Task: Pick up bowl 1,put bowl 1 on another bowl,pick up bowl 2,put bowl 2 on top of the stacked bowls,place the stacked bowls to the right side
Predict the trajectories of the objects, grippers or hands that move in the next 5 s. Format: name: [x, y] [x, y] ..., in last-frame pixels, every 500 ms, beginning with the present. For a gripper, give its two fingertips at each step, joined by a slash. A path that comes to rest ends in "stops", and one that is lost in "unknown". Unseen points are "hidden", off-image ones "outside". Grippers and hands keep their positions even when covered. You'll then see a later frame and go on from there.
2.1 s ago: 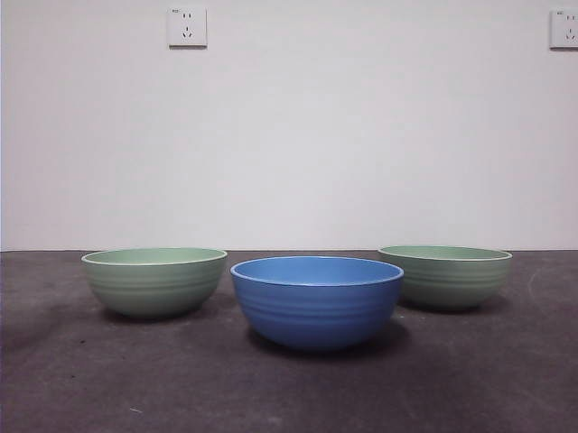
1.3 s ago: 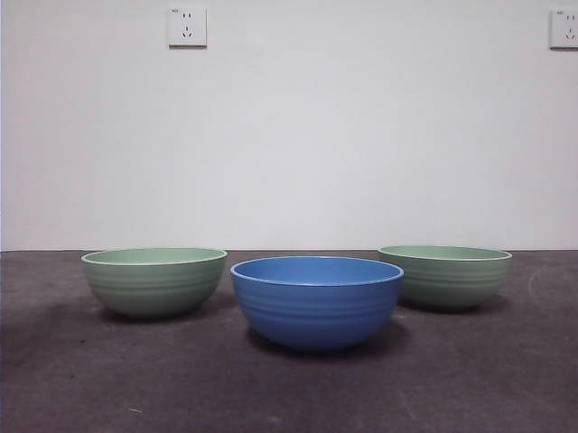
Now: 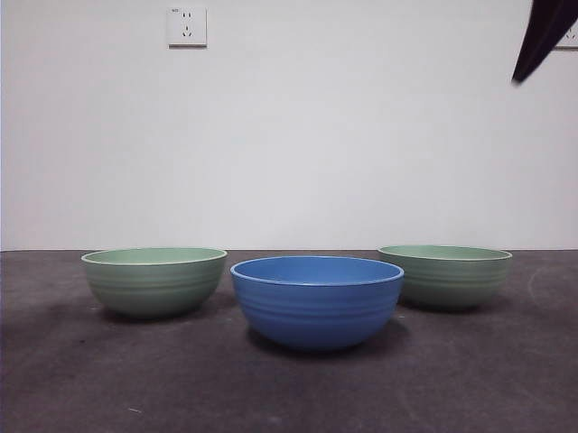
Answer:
green ribbed bowl: [445, 277] [445, 277] [445, 277] [445, 276] [437, 254] [379, 198] [331, 277] [316, 287] stops
left gripper: outside outside outside outside outside outside outside [21, 40]/[0, 54] [117, 224]/[40, 240] [119, 260]/[73, 269] [103, 263]/[93, 263]
right gripper: [515, 83]/[576, 108] [475, 191]/[563, 218] [468, 245]/[543, 267] [494, 261]/[506, 264] [490, 241]/[499, 243] [434, 180]/[444, 183] [388, 253]/[398, 255] [371, 164]/[408, 175] outside outside outside

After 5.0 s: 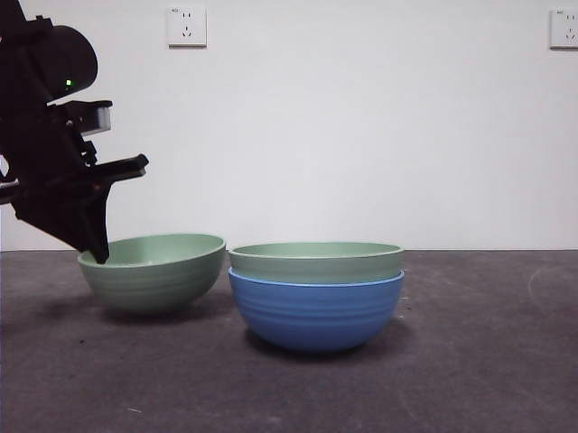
green ribbed bowl: [316, 287] [316, 287] [317, 286] [317, 285] [317, 285] [317, 285] [315, 276] [309, 247] [424, 229] [468, 244] [466, 258]
green ribbed bowl: [153, 273] [248, 128] [308, 223] [316, 264] [316, 265] [316, 265] [315, 257] [311, 230] [425, 216] [469, 231] [468, 245]
blue ribbed bowl: [316, 305] [316, 305] [316, 305] [316, 305] [316, 305] [316, 305] [314, 297] [309, 267] [423, 247] [467, 261] [465, 274]
left gripper: [102, 263]/[94, 262] [195, 116]/[186, 119] [252, 208]/[243, 209] [268, 191]/[242, 199] [275, 124]/[229, 141] outside outside outside outside outside outside
right gripper: outside outside outside outside outside [340, 217]/[432, 256] [350, 270]/[419, 299] [359, 241]/[389, 254] [466, 229]/[489, 241] [503, 247]/[531, 262] [497, 262]/[532, 279]

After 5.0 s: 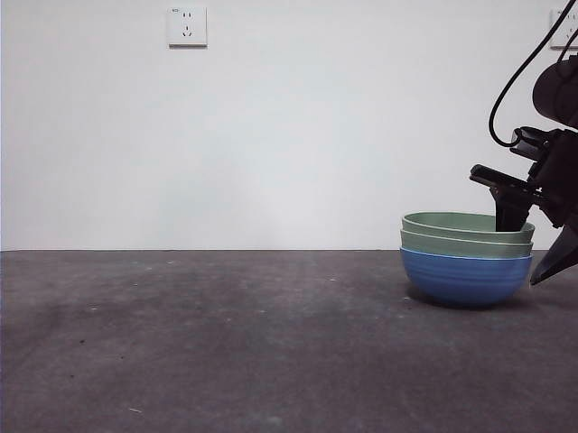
right gripper: [496, 265]/[531, 283] [516, 179]/[557, 195] outside outside outside outside outside outside outside outside outside

